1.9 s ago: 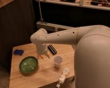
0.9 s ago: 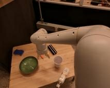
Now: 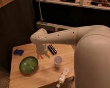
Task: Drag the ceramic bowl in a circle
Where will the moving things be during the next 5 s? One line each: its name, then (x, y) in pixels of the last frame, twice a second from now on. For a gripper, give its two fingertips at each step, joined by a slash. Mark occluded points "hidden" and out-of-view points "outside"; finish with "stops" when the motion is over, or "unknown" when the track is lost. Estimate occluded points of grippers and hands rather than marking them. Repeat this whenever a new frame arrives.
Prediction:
robot's right gripper: (38, 58)/(49, 57) (38, 58)/(48, 58) (36, 59)/(46, 59) (36, 61)/(45, 61) (35, 61)/(44, 62) (34, 62)/(42, 62) (33, 62)/(40, 62) (33, 63)/(40, 63) (32, 64)/(40, 63) (32, 64)/(39, 64) (35, 64)/(37, 64)

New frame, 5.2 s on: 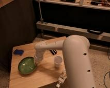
green ceramic bowl: (27, 66) (28, 66) (30, 69) (31, 72) (28, 76) (21, 79) (20, 78) (24, 73) (29, 68) (32, 66) (31, 72)
robot's right gripper: (36, 64)/(36, 64) (37, 64)/(37, 64) (37, 64)/(38, 64) (39, 66)/(40, 66) (37, 70)/(37, 69) (30, 74)/(31, 73) (29, 72)/(30, 72) (33, 66)/(34, 65) (37, 61)/(37, 61) (40, 61)/(41, 61) (40, 67)/(41, 67)

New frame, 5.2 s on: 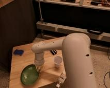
green ceramic bowl: (30, 75) (27, 73) (24, 71) (23, 68) (28, 62) (34, 63) (31, 69) (28, 77) (22, 77) (22, 73) (28, 66)
robot's right gripper: (39, 70)/(40, 70) (34, 73)/(35, 72) (30, 71)/(31, 71) (31, 64)/(31, 63) (35, 60)/(36, 59) (43, 60)/(44, 60) (39, 65)/(40, 64) (36, 72)/(37, 71) (30, 72)/(31, 71) (30, 68)/(31, 67) (36, 62)/(37, 62)

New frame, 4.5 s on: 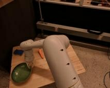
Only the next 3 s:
green ceramic bowl: (22, 73) (28, 66) (32, 68) (32, 76) (30, 76) (28, 74) (25, 71)
robot's right gripper: (30, 68)/(31, 67) (36, 62)/(37, 62) (40, 62)/(41, 62) (41, 70)/(42, 69) (36, 73)/(37, 73) (31, 73)/(31, 73) (33, 66)/(34, 66)

